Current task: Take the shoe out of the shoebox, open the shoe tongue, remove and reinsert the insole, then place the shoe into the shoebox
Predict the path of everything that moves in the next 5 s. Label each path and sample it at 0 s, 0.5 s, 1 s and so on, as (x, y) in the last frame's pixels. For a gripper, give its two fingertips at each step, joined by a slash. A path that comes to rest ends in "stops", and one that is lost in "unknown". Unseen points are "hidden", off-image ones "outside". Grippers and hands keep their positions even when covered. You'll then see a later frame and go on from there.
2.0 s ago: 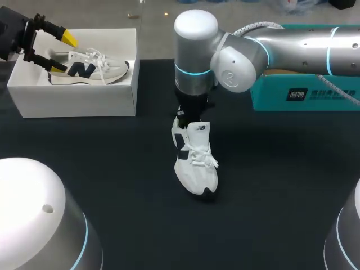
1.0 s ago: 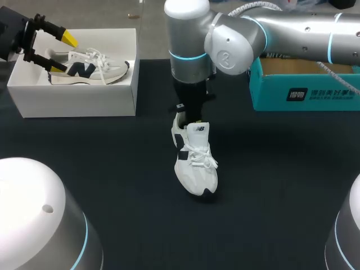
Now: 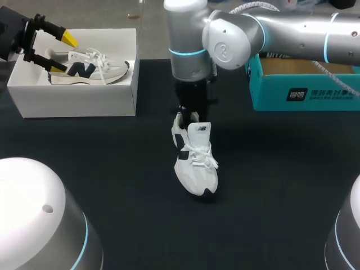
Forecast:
robot's right gripper: (193, 136)/(200, 134) (181, 138)/(207, 131) (181, 136)/(207, 129) (185, 136)/(212, 129) (194, 139)/(214, 133) (201, 141)/(201, 141) (197, 140)/(197, 140) (198, 137)/(198, 137) (192, 132)/(192, 132) (193, 124)/(193, 124) (195, 125)/(195, 125)

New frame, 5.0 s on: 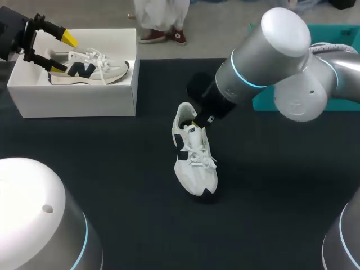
white sneaker: (195, 152) (195, 152) (195, 152) (195, 152) (195, 152) (195, 152) (195, 152) (198, 143) (203, 121) (210, 96) (221, 73)
robot's right gripper: (195, 125)/(195, 125) (191, 113)/(191, 113) (186, 104)/(188, 93) (185, 109)/(186, 86) (187, 115)/(185, 94) (186, 118)/(185, 102) (186, 117)/(186, 113) (186, 109)/(186, 106) (192, 88)/(191, 84) (195, 58)/(195, 54) (203, 34)/(202, 31)

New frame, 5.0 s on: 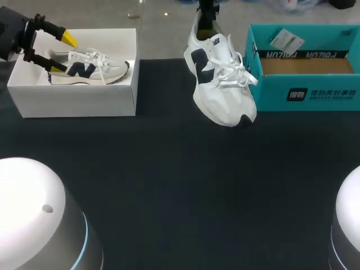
white sneaker: (221, 73) (221, 72) (231, 69) (258, 61) (295, 53) (300, 49) (327, 39) (352, 34) (357, 28) (353, 31) (342, 24)
robot's right gripper: (203, 34)/(202, 31) (203, 33)/(202, 29) (205, 29)/(205, 25) (240, 22)/(239, 18) (270, 14)/(269, 10) (270, 13)/(268, 10) (302, 1)/outside (339, 6)/(337, 3) (353, 6)/(352, 3) (357, 4)/(357, 1) outside

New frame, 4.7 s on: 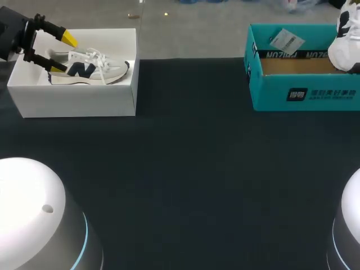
white sneaker: (351, 33) (336, 19) (331, 9) (329, 15) (332, 19) (332, 26) (327, 40) (325, 49) (323, 53) (319, 65) (316, 77)
robot's right gripper: outside (359, 3)/outside outside outside outside outside outside outside outside outside (359, 80)/outside

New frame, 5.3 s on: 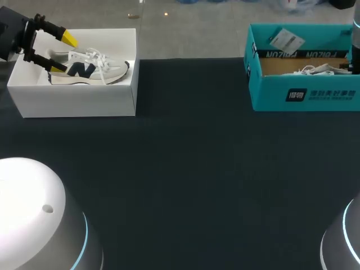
robot's right gripper: (357, 87)/outside (352, 84)/outside (355, 64)/outside outside outside outside outside outside outside outside outside

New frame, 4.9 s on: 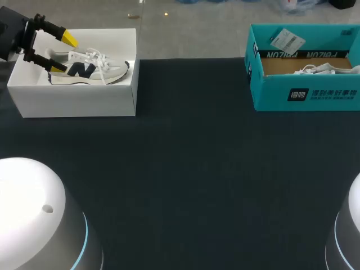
robot's left gripper: (76, 46)/(67, 69) (76, 46)/(67, 69) (76, 46)/(67, 69) (76, 46)/(67, 69) (76, 46)/(67, 69) (76, 46)/(67, 69) (76, 46)/(67, 69) (76, 46)/(67, 69) (76, 46)/(67, 69) (75, 50)/(65, 72) (56, 37)/(39, 51)

